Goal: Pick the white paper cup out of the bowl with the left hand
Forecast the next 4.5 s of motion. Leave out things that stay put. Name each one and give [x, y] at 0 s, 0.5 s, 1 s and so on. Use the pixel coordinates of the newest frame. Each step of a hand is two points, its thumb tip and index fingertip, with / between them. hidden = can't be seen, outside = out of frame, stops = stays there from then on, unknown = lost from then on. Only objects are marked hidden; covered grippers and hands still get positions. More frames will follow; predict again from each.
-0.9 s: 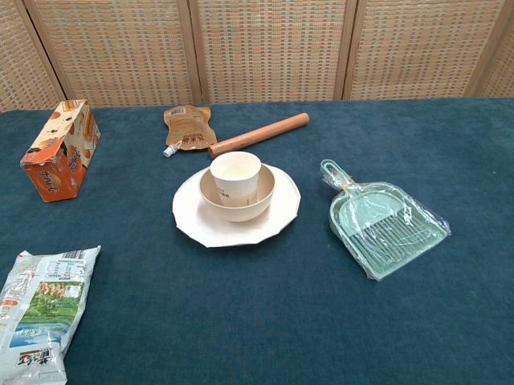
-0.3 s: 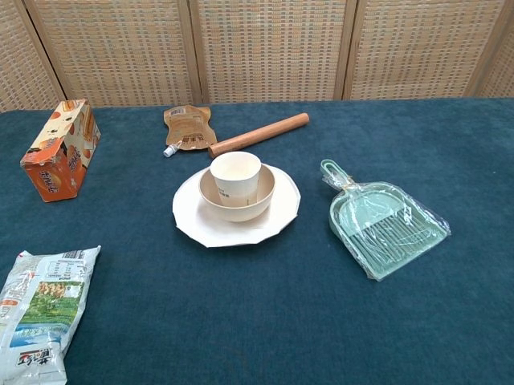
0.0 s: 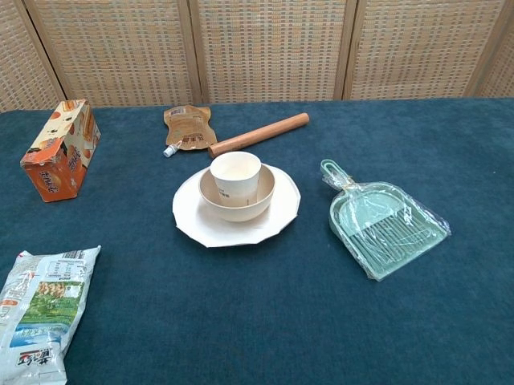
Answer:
white paper cup: [236, 184] [236, 184] [236, 184] [236, 184] [231, 169] [175, 119] [121, 168] [121, 175] [121, 183] [121, 190]
five-fingered robot hand: outside [108, 152]/[151, 85] [204, 171]/[241, 124] [221, 184]/[249, 149] [223, 172]/[247, 144] [163, 123]/[188, 91] [109, 173]/[133, 144] outside outside outside

